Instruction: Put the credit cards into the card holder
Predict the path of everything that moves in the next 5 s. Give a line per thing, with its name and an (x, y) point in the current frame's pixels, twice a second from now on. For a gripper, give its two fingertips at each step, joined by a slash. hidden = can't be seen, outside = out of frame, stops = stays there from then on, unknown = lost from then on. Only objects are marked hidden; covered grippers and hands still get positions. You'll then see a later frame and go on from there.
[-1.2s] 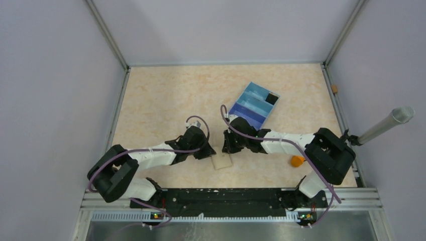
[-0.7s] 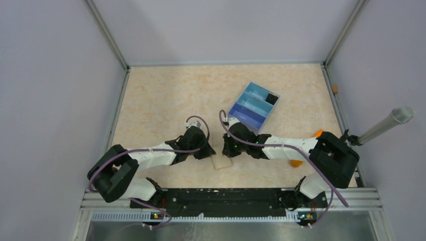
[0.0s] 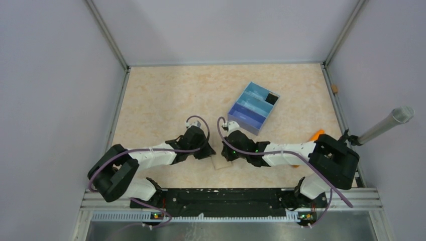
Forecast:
robot's right gripper: (222, 153)/(222, 153) (223, 158)/(223, 158) (222, 156)/(222, 156) (220, 154)/(220, 154) (220, 153)/(220, 153) (222, 153)/(222, 153) (223, 153)/(223, 153) (222, 154)/(222, 154) (221, 161)/(221, 161) (222, 162)/(222, 162) (225, 167)/(225, 167)

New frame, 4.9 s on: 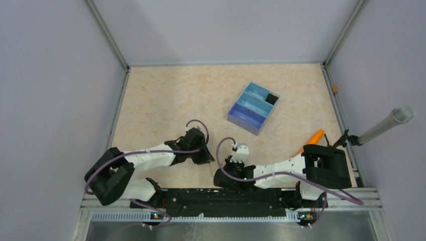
robot's left gripper: (211, 160)/(213, 160) (211, 160)/(213, 159) (203, 156)/(210, 154) (201, 159)/(208, 157) (204, 160)/(210, 158) (205, 160)/(211, 158) stops
robot's right gripper: (225, 167)/(225, 167) (228, 169)/(228, 169) (232, 167)/(244, 164) (223, 158)/(229, 156) (228, 156)/(229, 155) (228, 156)/(229, 156) (225, 157)/(225, 157) (221, 159)/(221, 159) stops

